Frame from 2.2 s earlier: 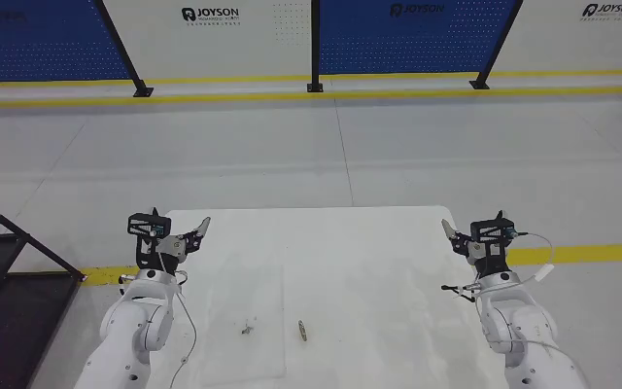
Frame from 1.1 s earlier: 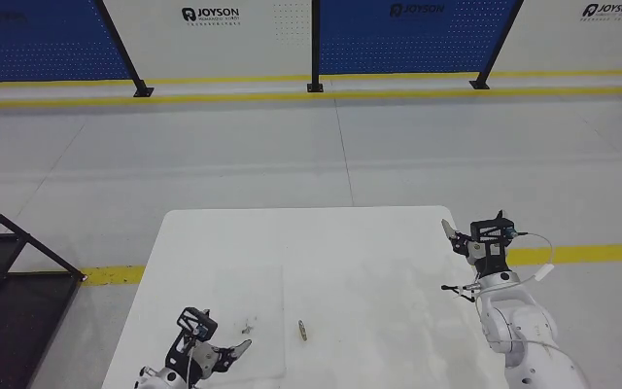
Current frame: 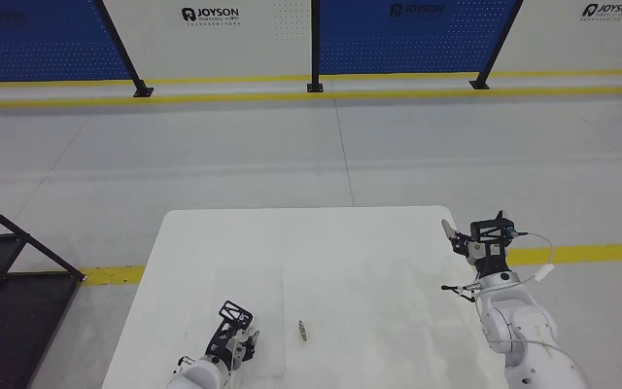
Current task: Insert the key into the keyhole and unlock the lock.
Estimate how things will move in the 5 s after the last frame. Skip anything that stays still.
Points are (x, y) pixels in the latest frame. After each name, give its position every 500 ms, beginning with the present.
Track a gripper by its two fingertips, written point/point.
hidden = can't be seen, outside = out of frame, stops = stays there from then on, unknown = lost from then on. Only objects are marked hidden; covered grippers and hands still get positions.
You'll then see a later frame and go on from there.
brass padlock: (302, 331) (302, 331) (302, 331) (302, 331) (302, 331) (302, 331) (302, 331) (302, 331) (303, 329) (302, 326) (309, 320)
robot's left gripper: (237, 321)/(261, 336) (243, 324)/(256, 331) (247, 325)/(248, 326) (244, 316)/(245, 316) (226, 321)/(227, 322) (217, 321)/(218, 321) (217, 321)/(218, 321) (217, 321)/(218, 321) (217, 321)/(218, 321) (217, 321)/(218, 321) (220, 317)/(220, 317)
robot's right gripper: (441, 223)/(503, 216) (441, 223)/(503, 216) (441, 223)/(503, 216) (441, 223)/(503, 216) (438, 227)/(500, 219) (351, 308)/(398, 265) (294, 382)/(322, 319) (297, 366)/(330, 314) (287, 362)/(317, 318) (300, 332)/(302, 329) (304, 320)/(305, 319)

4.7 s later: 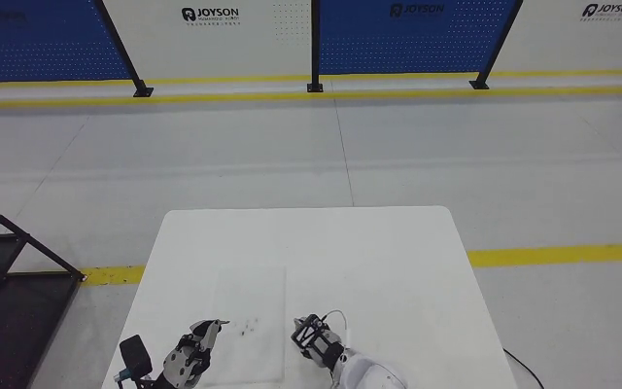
small silver key: (221, 322) (223, 321) (229, 321) (241, 319) (257, 316) (273, 316) (288, 318) (297, 313) (300, 311) stops
brass padlock: (301, 324) (314, 318) (321, 309) stops
robot's left gripper: (217, 321)/(218, 321) (220, 318)/(220, 318) (223, 317)/(223, 317) (244, 315)/(244, 315) (249, 314)/(249, 315) (266, 313)/(266, 313) (280, 314)/(280, 315) (288, 310)/(288, 310) (290, 308)/(290, 309) (292, 307)/(292, 308) (295, 308)/(295, 308)
robot's right gripper: (299, 326)/(300, 325) (315, 316)/(316, 315) (317, 310)/(318, 309) (316, 312)/(316, 311) (311, 313)/(311, 312) (318, 306)/(317, 305) stops

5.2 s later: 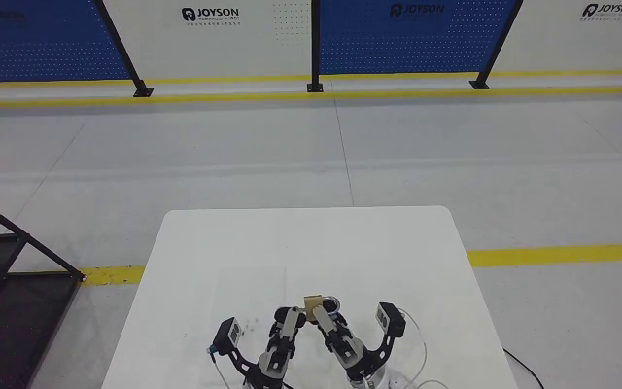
small silver key: (304, 310) (304, 310) (304, 309) (302, 310) (300, 312) (300, 315) (302, 318) (303, 319) (303, 320) (302, 323) (300, 324)
robot's left gripper: (295, 307)/(295, 308) (286, 297)/(286, 314) (289, 306)/(288, 322) (291, 306)/(291, 313) (291, 311)/(291, 312) (294, 316)/(294, 316) (297, 321)/(297, 322) (296, 321)/(297, 321) (289, 311)/(295, 323) (287, 313)/(289, 334) (294, 317)/(295, 329)

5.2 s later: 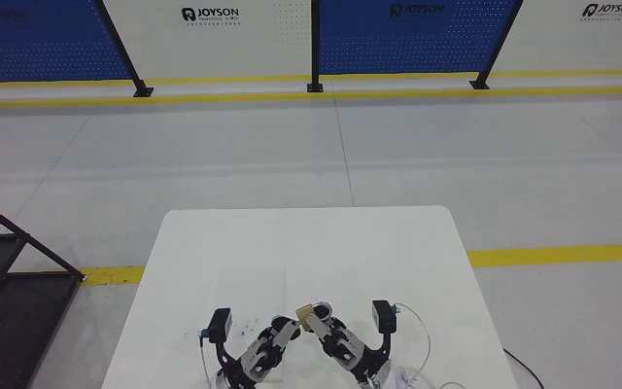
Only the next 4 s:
small silver key: (299, 325) (299, 325) (299, 324) (300, 320) (302, 314) (304, 308) (283, 317) (257, 328) (248, 333)
brass padlock: (313, 315) (312, 316) (311, 315) (312, 313) (316, 310) (319, 306) (297, 316) (269, 328) (259, 334)
robot's left gripper: (295, 321)/(295, 323) (295, 318)/(296, 319) (298, 326)/(298, 326) (295, 322)/(295, 323) (294, 321)/(295, 322) (270, 306)/(297, 334) (191, 305)/(222, 350) (165, 303)/(195, 341) (165, 303)/(195, 341)
robot's right gripper: (307, 314)/(307, 314) (305, 316)/(305, 316) (304, 317)/(304, 316) (304, 316)/(304, 315) (303, 316)/(303, 315) (310, 307)/(311, 307) (271, 323)/(272, 322) (243, 340)/(252, 334) (235, 357)/(279, 321)

